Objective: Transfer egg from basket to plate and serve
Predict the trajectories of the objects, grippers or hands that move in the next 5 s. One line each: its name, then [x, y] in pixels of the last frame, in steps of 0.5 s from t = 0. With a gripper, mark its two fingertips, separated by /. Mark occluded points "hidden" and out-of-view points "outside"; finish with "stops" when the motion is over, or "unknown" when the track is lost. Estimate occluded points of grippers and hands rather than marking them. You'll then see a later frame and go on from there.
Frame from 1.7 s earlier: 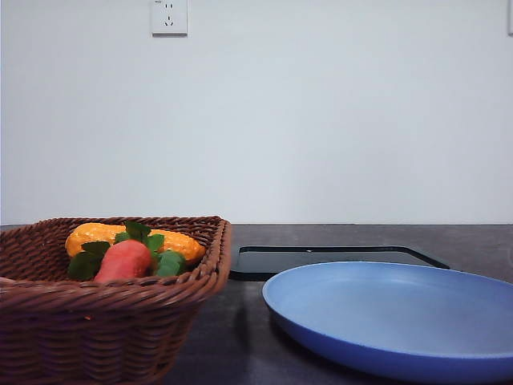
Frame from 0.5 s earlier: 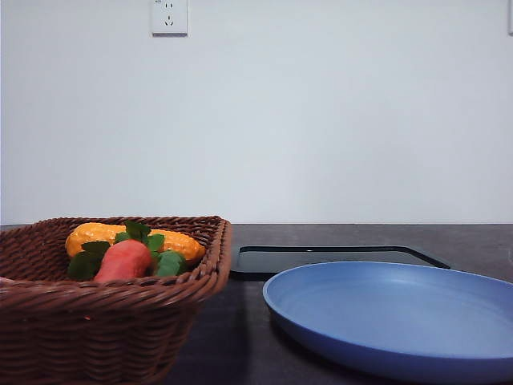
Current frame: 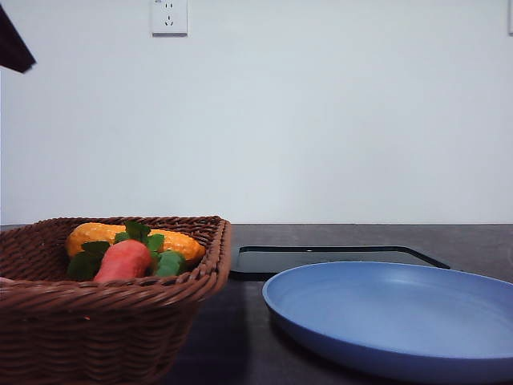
blue plate: [407, 319] [407, 319] [407, 319] [415, 281] [422, 243] [425, 228] stops
robot's left gripper: [34, 70]/[40, 63] [38, 89]/[58, 62] [34, 93]/[54, 64] [33, 96]/[56, 61] [4, 135]/[27, 111] [8, 194]/[15, 185] outside outside outside outside outside
robot's right gripper: outside outside [508, 302]/outside [509, 304]/[509, 304] outside outside stops

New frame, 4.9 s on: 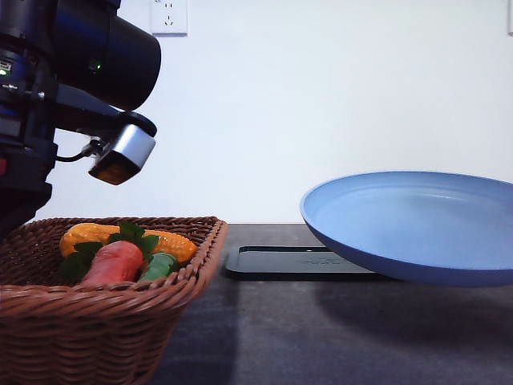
blue plate: [425, 229] [425, 228] [425, 227] [424, 227] [411, 224] [399, 221] [394, 225] [395, 230] [398, 250] [383, 254] [353, 237]
brown egg: hidden hidden hidden hidden hidden [343, 92] [354, 148] [369, 201] [414, 236] [424, 248] [371, 232]
brown wicker basket of toy vegetables: [88, 301] [82, 302] [76, 304] [71, 305] stops
robot's left gripper: outside outside outside outside [135, 194]/[148, 195] [318, 72]/[343, 53] [370, 173]/[401, 166] [368, 199]/[406, 194] [358, 194]/[409, 187] [281, 61]/[322, 38] outside
robot's right gripper: outside outside outside outside outside [497, 208]/[497, 208] [499, 210]/[499, 210] [501, 213]/[501, 213] [511, 225]/[511, 225] [489, 246]/[489, 246] [411, 228]/[411, 228]

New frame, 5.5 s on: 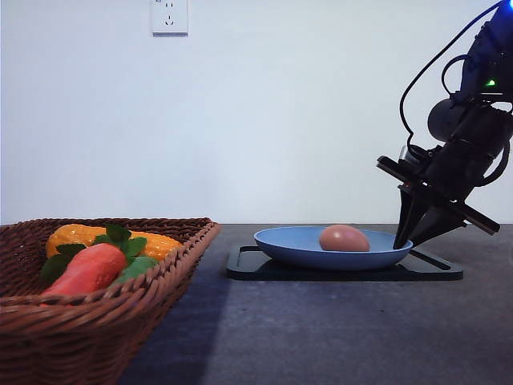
robot's right gripper: [392, 249]/[396, 252] [391, 237]/[407, 248] [412, 137]/[412, 137] [410, 46]/[410, 46] [464, 31]/[464, 31] [469, 36]/[469, 36] [468, 36]/[468, 36] [468, 36]/[468, 36] [468, 36]/[468, 36] [468, 36]/[468, 36] outside

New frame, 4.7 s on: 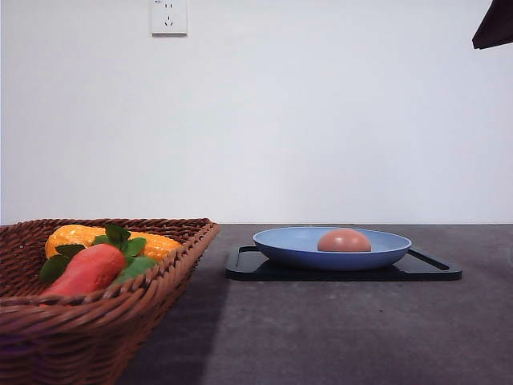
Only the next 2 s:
robot's right gripper: [469, 36]/[469, 36] outside outside outside outside

